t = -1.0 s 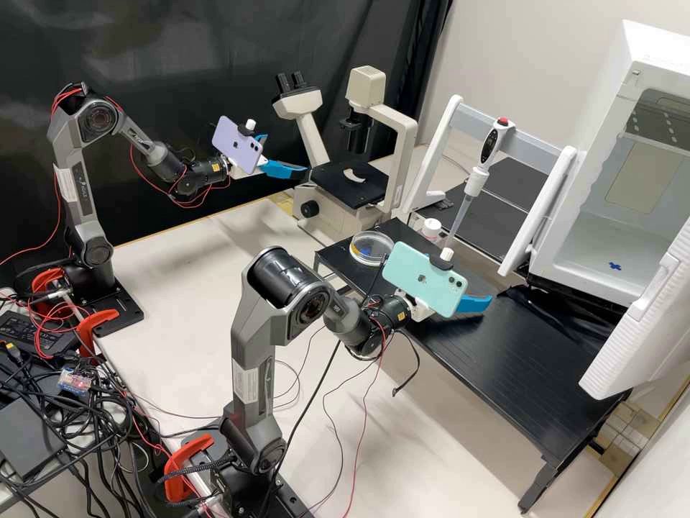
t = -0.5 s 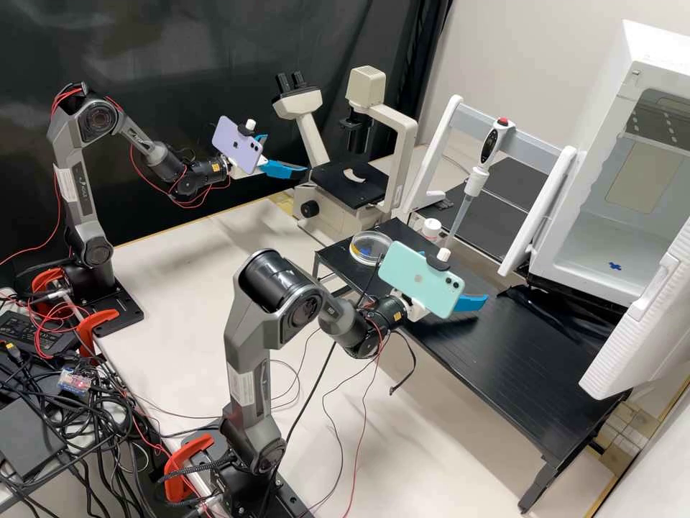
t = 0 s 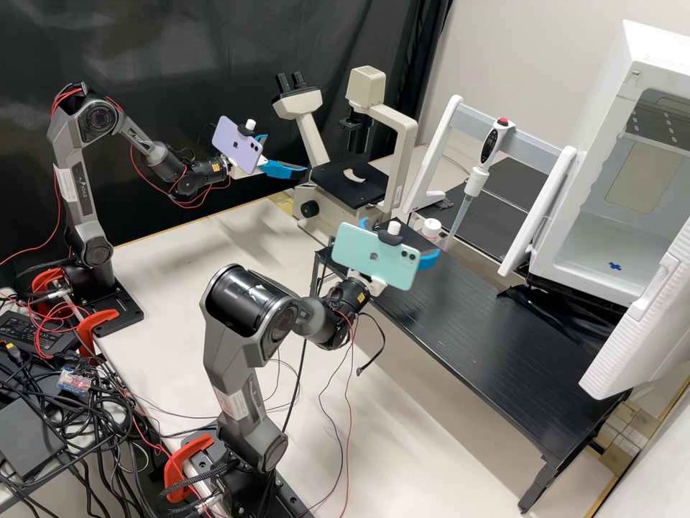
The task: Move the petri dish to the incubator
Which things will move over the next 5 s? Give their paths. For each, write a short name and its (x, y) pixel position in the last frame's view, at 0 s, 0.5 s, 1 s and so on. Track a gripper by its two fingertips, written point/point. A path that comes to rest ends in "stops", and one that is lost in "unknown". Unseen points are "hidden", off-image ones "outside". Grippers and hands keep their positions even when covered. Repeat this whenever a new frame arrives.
robot's right gripper: (436, 250)/(377, 222) (399, 255)/(342, 235) (395, 257)/(361, 243) (408, 258)/(352, 237) (396, 250)/(352, 237) (391, 255)/(356, 240) (407, 261)/(350, 240) (399, 255)/(364, 243) stops

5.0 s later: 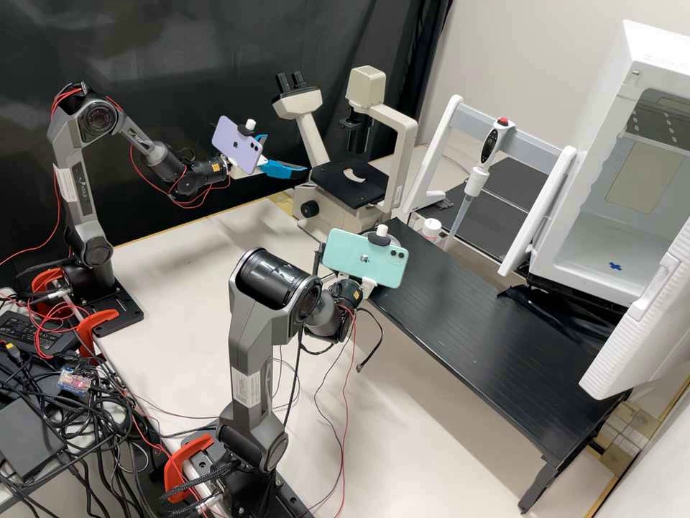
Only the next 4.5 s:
clear petri dish: hidden hidden hidden (559, 288) (581, 280) (604, 273) (622, 267) stops
robot's right gripper: (399, 257)/(364, 243) (409, 263)/(374, 249) (498, 300)/(461, 273) (597, 307)/(556, 275) (640, 285)/(599, 255) (652, 276)/(614, 248) (651, 282)/(614, 254) (658, 292)/(598, 250) (651, 300)/(589, 255) (624, 319)/(564, 265)

